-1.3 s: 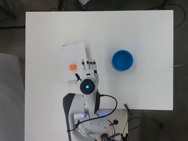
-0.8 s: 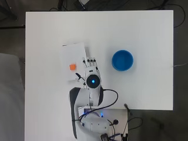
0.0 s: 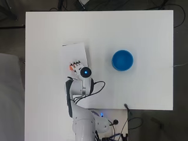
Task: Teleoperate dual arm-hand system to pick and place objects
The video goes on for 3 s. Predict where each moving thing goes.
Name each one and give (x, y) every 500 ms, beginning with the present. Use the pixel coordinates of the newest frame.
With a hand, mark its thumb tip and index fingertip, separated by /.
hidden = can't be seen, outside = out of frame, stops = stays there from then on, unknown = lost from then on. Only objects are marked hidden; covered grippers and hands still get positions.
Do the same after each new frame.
small orange cube: (73, 67) (77, 60) (97, 54) (123, 50) (120, 54) (114, 58) hidden
white five-fingered robot hand: (68, 77)/(71, 64) (73, 65)/(75, 54) (93, 56)/(97, 47) (120, 54)/(125, 44) (118, 58)/(122, 49) (115, 60)/(119, 51) (121, 58)/(127, 47)

